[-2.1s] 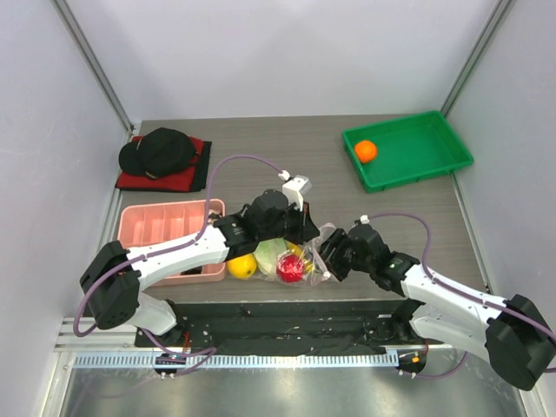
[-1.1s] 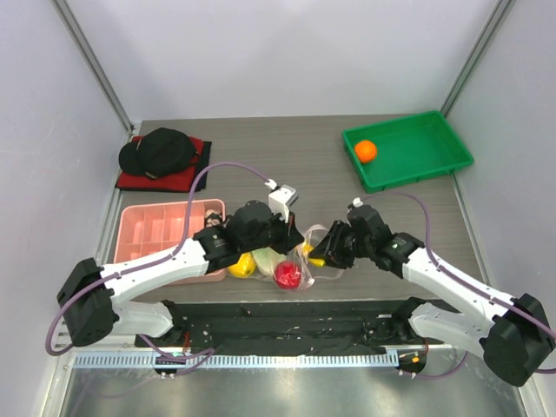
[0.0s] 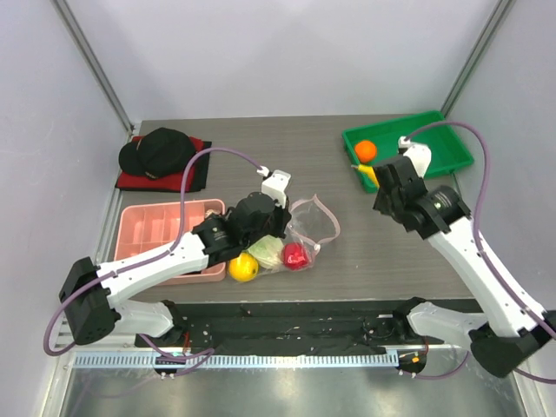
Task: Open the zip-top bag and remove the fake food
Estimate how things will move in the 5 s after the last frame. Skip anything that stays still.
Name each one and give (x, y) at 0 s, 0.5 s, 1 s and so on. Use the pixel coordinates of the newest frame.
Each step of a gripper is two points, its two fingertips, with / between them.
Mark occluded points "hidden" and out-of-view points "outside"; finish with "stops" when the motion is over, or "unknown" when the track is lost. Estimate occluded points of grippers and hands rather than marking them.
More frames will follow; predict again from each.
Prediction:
clear zip-top bag: (288, 241) (288, 242) (288, 242) (288, 241) (288, 241) (283, 246) (285, 252) stops
yellow banana: (372, 175) (391, 159) stops
red apple: (295, 255) (290, 261) (290, 261) (291, 260) (291, 260) (290, 264) (292, 269) (297, 268) (299, 260) stops
robot's left gripper: (290, 215)/(290, 215) (291, 218)/(291, 218) (293, 218)/(293, 218) (298, 215)/(298, 215) (302, 216)/(302, 217) (310, 212)/(310, 212) (293, 223)/(306, 228) (305, 245)/(316, 249) (316, 243)/(331, 249) (315, 239)/(336, 247) (318, 240)/(328, 245)
robot's right gripper: (383, 200)/(394, 202) (395, 168)/(404, 171) (380, 154)/(404, 160) (330, 194)/(358, 195) (322, 227)/(333, 227) (294, 244)/(310, 244) (293, 259)/(309, 260) (310, 255)/(314, 256) (317, 262)/(317, 262) stops

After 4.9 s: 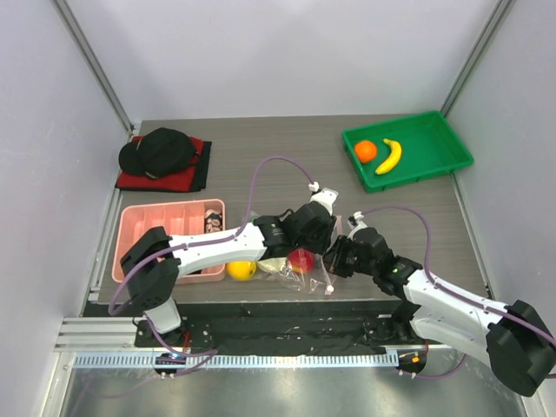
clear zip-top bag: (287, 256) (284, 256) (279, 253) (274, 251) (274, 250) (281, 247) (285, 246) (287, 248) (288, 247) (286, 245) (285, 242)
red apple: (301, 260) (301, 263) (298, 261) (300, 256) (304, 249) (310, 230) (350, 187) (392, 157) (398, 162) (400, 165) (403, 164)
robot's left gripper: (320, 239)/(330, 243) (319, 243)/(319, 243) (312, 237)/(312, 237) (300, 236)/(300, 236) (297, 236)/(297, 236) (296, 226)/(296, 226) (295, 229)/(295, 229) (297, 231)/(297, 231) (300, 226)/(301, 226) (301, 221)/(301, 221) (309, 214)/(309, 214)
robot's right gripper: (315, 265)/(315, 265) (307, 265)/(319, 268) (295, 260)/(314, 265) (284, 259)/(303, 262) (285, 256)/(301, 258) (303, 242)/(322, 242) (330, 194)/(351, 198) (388, 151)/(407, 163) (392, 156)/(417, 169) (323, 194)/(352, 197) (327, 219)/(341, 218)

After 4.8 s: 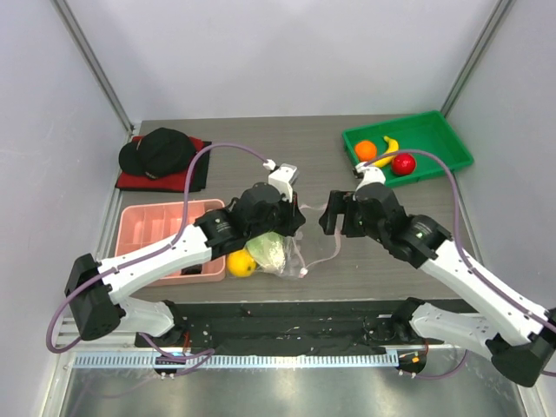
clear zip-top bag: (285, 243) (284, 240) (284, 237) (283, 237) (283, 241) (287, 242) (296, 243) (305, 241) (312, 237) (314, 239) (313, 249)
green lettuce: (267, 248) (270, 245) (274, 243) (275, 239) (273, 235) (275, 234) (288, 237) (304, 236) (312, 235) (319, 243) (319, 260)
yellow lemon: (242, 263) (244, 260) (247, 257) (248, 252) (247, 245) (252, 241) (265, 246) (276, 246) (283, 245) (294, 247) (294, 235)
robot's left gripper: (304, 218)/(304, 218) (320, 210)/(320, 211) (309, 205)/(310, 205) (320, 219)/(321, 219) (326, 222)/(327, 222) (318, 224)/(318, 224) (309, 221)/(309, 221) (319, 224)/(319, 224) (314, 221)/(314, 221) (297, 223)/(297, 223) (300, 238)/(301, 238)
robot's right gripper: (322, 220)/(349, 219) (309, 234)/(318, 233) (288, 240)/(307, 242) (284, 250)/(297, 252) (279, 245)/(287, 245) (284, 244)/(284, 244) (308, 249)/(308, 249) (309, 237)/(309, 237) (322, 232)/(322, 232) (327, 217)/(327, 217) (308, 214)/(308, 214)

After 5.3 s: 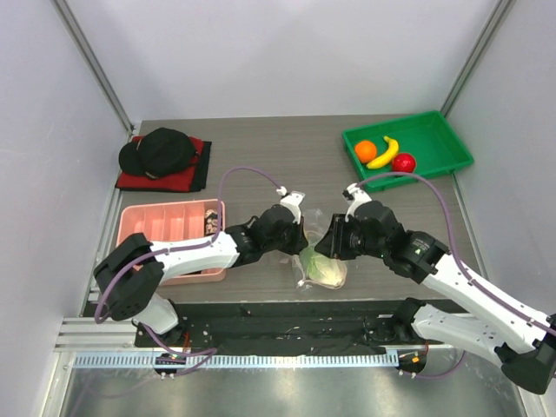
clear zip-top bag: (313, 248) (313, 248) (309, 243) (307, 242) (306, 240) (305, 241) (309, 243) (312, 245) (305, 243) (312, 237) (311, 233)
green lettuce: (322, 264) (327, 263) (321, 256) (318, 256) (316, 254) (315, 250) (316, 248) (316, 247) (311, 242) (322, 243) (322, 240)
yellow lemon: hidden hidden hidden hidden hidden hidden hidden hidden (262, 248) (280, 246) (283, 240)
robot's left gripper: (307, 242)/(307, 242) (308, 239)/(309, 239) (305, 234)/(306, 234) (305, 233)/(305, 233) (307, 233)/(307, 233) (307, 233)/(307, 234) (309, 232)/(309, 233) (302, 226)/(303, 226) (312, 239)/(312, 239) (307, 241)/(307, 241) (307, 235)/(307, 235)
robot's right gripper: (315, 248)/(322, 248) (313, 259)/(338, 254) (318, 263)/(347, 256) (319, 268)/(341, 262) (314, 267)/(340, 260) (325, 249)/(328, 248) (324, 248)/(325, 247) (327, 242)/(328, 242) (322, 242)/(323, 242) (336, 241)/(338, 242) (331, 243)/(332, 243)

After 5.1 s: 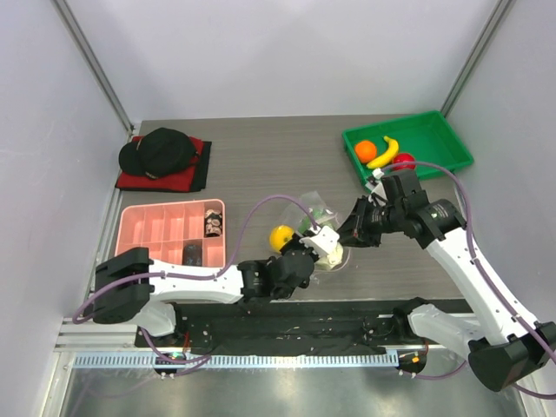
clear zip-top bag: (311, 233) (321, 217) (328, 211) (327, 206) (305, 201) (282, 205) (292, 209) (298, 210) stops
green lettuce: (322, 240) (319, 247) (316, 253) (317, 261) (329, 253) (375, 151) (427, 141) (415, 148) stops
yellow lemon: (283, 239) (303, 226) (315, 220) (325, 223) (311, 222) (278, 216) (280, 218) (281, 219) (282, 219) (282, 219) (277, 223)
robot's left gripper: (307, 232)/(307, 233) (297, 217)/(298, 217) (290, 210)/(290, 210) (300, 211)/(300, 211) (276, 197)/(276, 197) (258, 195)/(258, 195) (272, 202)/(272, 203) (280, 205)/(281, 206) (287, 205)/(287, 205) (292, 203)/(292, 203) (301, 204)/(302, 204)
robot's right gripper: (332, 241)/(333, 242) (333, 246)/(334, 247) (334, 260)/(335, 261) (338, 266)/(339, 266) (344, 270)/(345, 269) (380, 166)/(382, 166) (429, 145)/(431, 146) (396, 136)/(424, 146) (332, 198)/(357, 197) (295, 223)/(303, 221) (307, 208)/(310, 208)

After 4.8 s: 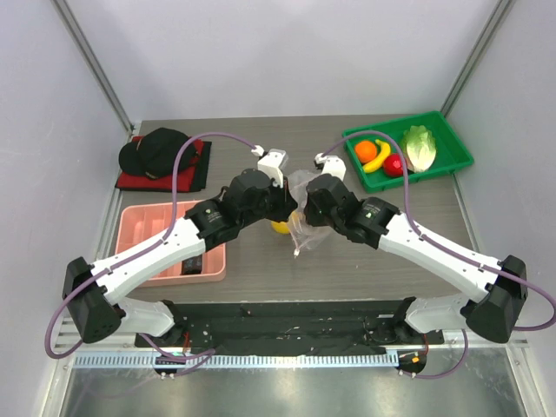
clear zip-top bag: (302, 211) (295, 213) (291, 213) (293, 214) (290, 225) (289, 228) (293, 227) (298, 223) (303, 224) (309, 219) (311, 219)
yellow lemon: (283, 221) (264, 227) (261, 225) (265, 228) (280, 232) (288, 231) (296, 228) (303, 223) (306, 224) (312, 221) (303, 214)
robot's left gripper: (297, 204)/(297, 204) (273, 197)/(293, 202) (238, 216)/(241, 216) (248, 214)/(250, 214) (265, 223)/(266, 223) (274, 230)/(275, 230) (279, 232)/(280, 233) (263, 226)/(281, 229) (267, 240)/(290, 251) (286, 233)/(286, 233) (262, 235)/(262, 235)
robot's right gripper: (306, 210)/(310, 210) (306, 213)/(310, 213) (303, 219)/(308, 219) (296, 220)/(304, 219) (283, 236)/(297, 236) (281, 237)/(299, 236) (282, 235)/(301, 230) (293, 231)/(311, 226) (300, 234)/(318, 231) (302, 231)/(321, 229) (326, 227)/(332, 226)

